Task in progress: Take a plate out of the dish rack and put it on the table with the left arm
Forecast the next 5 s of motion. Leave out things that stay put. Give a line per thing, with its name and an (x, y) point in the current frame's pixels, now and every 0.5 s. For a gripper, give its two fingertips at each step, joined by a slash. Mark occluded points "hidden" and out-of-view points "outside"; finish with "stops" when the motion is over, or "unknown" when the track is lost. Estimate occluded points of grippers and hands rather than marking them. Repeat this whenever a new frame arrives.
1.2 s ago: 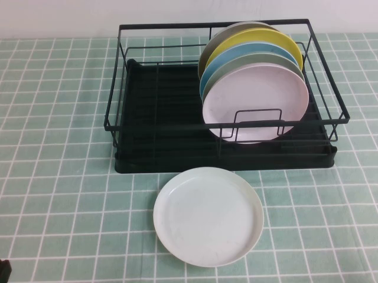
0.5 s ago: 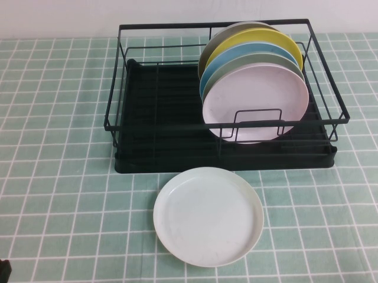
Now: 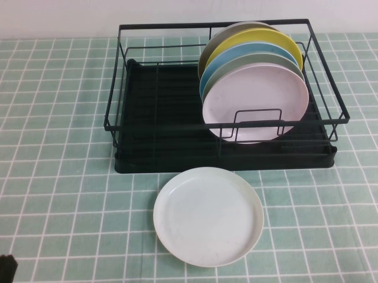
pink plate: (255, 103) (255, 103) (255, 103) (255, 103) (255, 103) (255, 103) (256, 97) (256, 87) (230, 83) (219, 141) (209, 199)
robot's left gripper: (8, 267)/(8, 267) outside (60, 219)/(60, 219) (127, 106)/(127, 106) (199, 65)/(207, 74) (224, 70)/(239, 92) (224, 75)/(238, 93) (225, 69)/(228, 73) (184, 63)/(187, 65) (161, 186)/(164, 187) (169, 190)/(172, 190)

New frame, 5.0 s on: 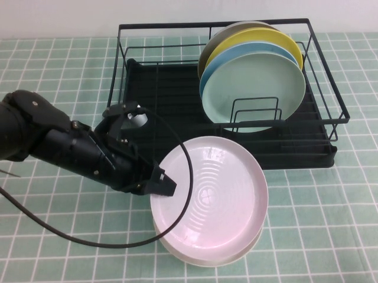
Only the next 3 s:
pink plate: (209, 199) (206, 206) (209, 216) stops
robot's left gripper: (169, 190)/(172, 190) (162, 187)/(180, 193) (149, 172)/(156, 175) (72, 113)/(73, 114) outside outside (10, 273)/(10, 273)

